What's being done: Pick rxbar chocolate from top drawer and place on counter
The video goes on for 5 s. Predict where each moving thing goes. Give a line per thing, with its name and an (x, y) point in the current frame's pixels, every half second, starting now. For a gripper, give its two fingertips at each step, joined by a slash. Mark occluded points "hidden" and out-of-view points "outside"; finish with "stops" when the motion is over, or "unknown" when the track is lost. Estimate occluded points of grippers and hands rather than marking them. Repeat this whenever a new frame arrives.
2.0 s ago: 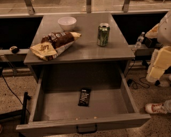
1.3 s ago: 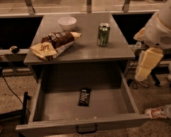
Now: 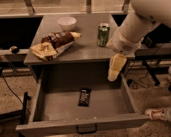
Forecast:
robot gripper with yellow fingers: (111, 80)/(107, 45) (102, 88)/(101, 52) (98, 90)/(99, 53) (96, 91)/(98, 56) (93, 90)/(95, 56) (91, 90)/(94, 56) (90, 90)/(94, 55) (92, 91)/(94, 54) (94, 91)/(94, 53) (96, 91)/(95, 52) (99, 91)/(96, 50)

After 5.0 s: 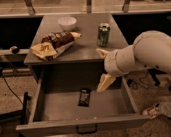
black rxbar chocolate bar: (84, 97) (84, 97) (84, 97) (84, 97) (84, 97) (84, 97) (84, 97) (82, 96) (84, 94) (94, 85) (108, 74)
robot gripper with yellow fingers: (99, 91)/(96, 50) (93, 104)/(92, 67) (91, 109)/(90, 73) (90, 109)/(91, 76) (89, 112)/(92, 84) (86, 107)/(88, 87) (83, 103)/(85, 89) (81, 102)/(83, 88) (82, 101)/(84, 87) (93, 93)/(95, 77) (105, 81)/(108, 65)

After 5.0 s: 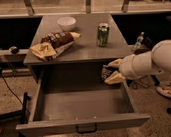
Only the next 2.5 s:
black rxbar chocolate bar: (108, 74) (112, 58) (113, 47) (112, 48) (111, 49) (110, 49)
robot gripper with yellow fingers: (105, 81)/(108, 65) (108, 64)/(113, 52) (110, 52)/(114, 45) (109, 53)/(116, 42) (107, 53)/(118, 39) (106, 53)/(119, 37)

